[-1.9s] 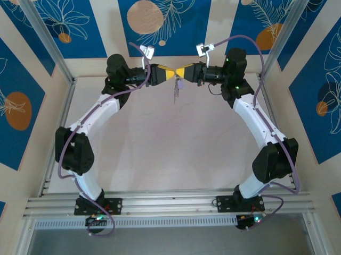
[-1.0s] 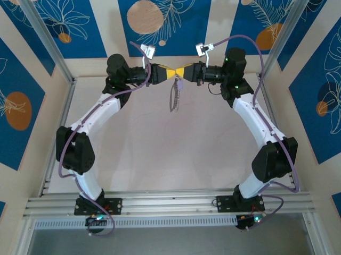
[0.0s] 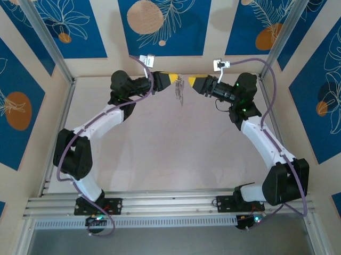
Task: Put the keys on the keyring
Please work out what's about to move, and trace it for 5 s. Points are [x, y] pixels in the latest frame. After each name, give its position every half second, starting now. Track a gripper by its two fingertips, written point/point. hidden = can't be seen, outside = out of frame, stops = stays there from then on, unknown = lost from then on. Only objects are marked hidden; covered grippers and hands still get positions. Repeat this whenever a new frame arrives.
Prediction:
metal keyring holder with rings: [180, 91] [176, 89] [174, 90] [175, 89] [176, 93] [178, 95] [178, 95] [179, 96] [183, 98] [185, 103] [184, 100]
key with purple tag: [182, 84] [181, 83] [180, 82] [180, 81] [180, 82] [181, 84] [183, 84] [184, 85] [186, 87] [188, 90] [188, 90]
robot's left gripper: [177, 76]/[177, 76] [175, 72]/[175, 72] [175, 72]/[175, 72] [175, 73]/[175, 73] [176, 73]/[176, 74] [177, 76]/[177, 76] [178, 79]/[178, 79] [180, 79]/[180, 79] [181, 81]/[181, 81] [183, 83]/[183, 83] [183, 83]/[183, 83]
robot's right gripper: [189, 78]/[191, 77] [184, 84]/[188, 81] [181, 82]/[186, 78] [180, 79]/[182, 78] [180, 81]/[180, 81] [184, 80]/[184, 80] [185, 81]/[185, 81] [184, 79]/[185, 79] [186, 78]/[187, 78] [190, 79]/[191, 79] [194, 86]/[199, 83]

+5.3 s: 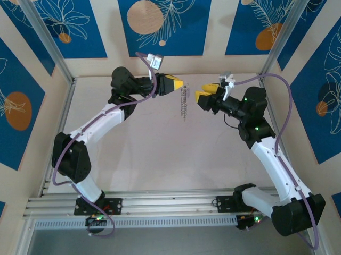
robot's right gripper: [196, 92]/[202, 87] [187, 98]/[193, 90] [183, 97]/[189, 89] [182, 100]/[188, 90] [184, 96]/[186, 94] [186, 97]/[187, 96] [189, 97]/[189, 96] [187, 100]/[191, 93] [182, 103]/[188, 96] [178, 103]/[187, 96] [181, 101]/[186, 97]

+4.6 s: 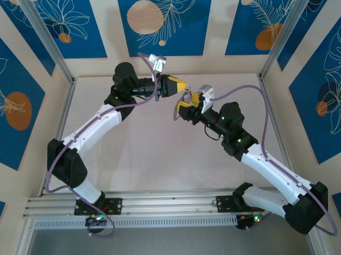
metal keyring holder with rings: [181, 105] [182, 105] [184, 109] [184, 109] [183, 109] [183, 107] [183, 105] [184, 105] [186, 107] [190, 106] [191, 103]
key with purple tag: [188, 97] [188, 97] [189, 98] [190, 98] [190, 98] [190, 98] [191, 97] [193, 94] [194, 91] stops
robot's left gripper: [186, 85]/[186, 85] [186, 85]/[186, 85] [186, 85]/[186, 85] [187, 87]/[187, 87] [187, 87]/[187, 87] [187, 87]/[187, 87] [187, 87]/[187, 87] [187, 88]/[187, 88] [187, 88]/[187, 88] [187, 87]/[187, 88] [182, 90]/[183, 94]
robot's right gripper: [178, 102]/[187, 95] [182, 101]/[186, 97] [185, 105]/[188, 101] [185, 106]/[191, 100] [189, 106]/[193, 99] [187, 103]/[191, 97] [188, 100]/[188, 99] [193, 98]/[193, 97] [194, 92]/[194, 91] [195, 91]/[195, 90] [196, 88]/[197, 88]

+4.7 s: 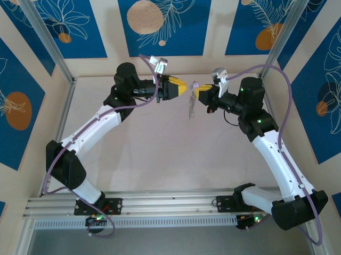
metal keyring holder with rings: [192, 104] [191, 103] [189, 101] [190, 103] [196, 111] [199, 117] [201, 122] stops
key with purple tag: [196, 88] [194, 89] [193, 91] [195, 96] [204, 117] [205, 132] [204, 139] stops
robot's left gripper: [186, 86]/[187, 88] [175, 97]/[177, 102] [163, 102]/[167, 108] [163, 104]/[168, 109] [164, 104]/[168, 109] [165, 105]/[169, 109] [165, 107]/[170, 111] [136, 102]/[152, 109] [104, 118]/[124, 121] [103, 125]/[122, 127] [104, 119]/[122, 121]
robot's right gripper: [196, 89]/[196, 89] [195, 90]/[195, 89] [188, 93]/[189, 92] [195, 99]/[195, 99] [205, 117]/[205, 117] [206, 135]/[206, 135] [202, 132]/[213, 136] [221, 102]/[237, 109] [223, 116]/[241, 120] [214, 124]/[231, 123] [214, 117]/[231, 116]

